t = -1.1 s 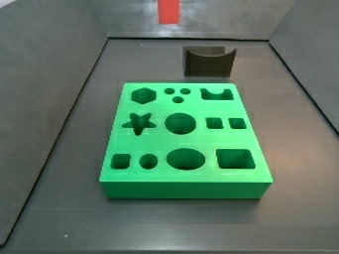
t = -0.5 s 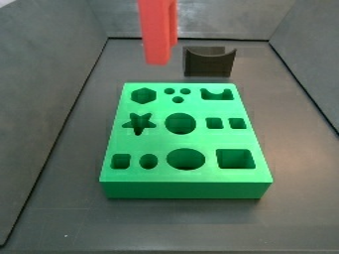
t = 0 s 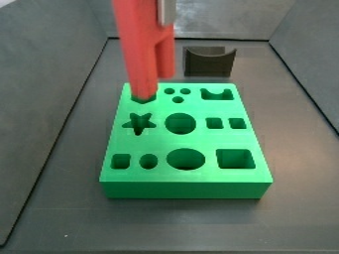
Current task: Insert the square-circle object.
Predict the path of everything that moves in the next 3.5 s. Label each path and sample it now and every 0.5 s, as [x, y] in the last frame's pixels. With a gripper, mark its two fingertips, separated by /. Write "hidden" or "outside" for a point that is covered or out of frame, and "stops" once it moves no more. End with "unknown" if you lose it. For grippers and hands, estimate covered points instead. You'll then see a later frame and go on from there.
red square-circle peg: [144, 40] [137, 65] [129, 91] [126, 107] [127, 117] hidden hidden hidden
robot gripper: [167, 24]/[147, 18] [155, 57]/[143, 49] [143, 90]/[139, 80] [134, 113]/[136, 102] [129, 129]/[132, 119] [126, 140]/[130, 129] [124, 151]/[128, 139] [122, 162]/[126, 149]

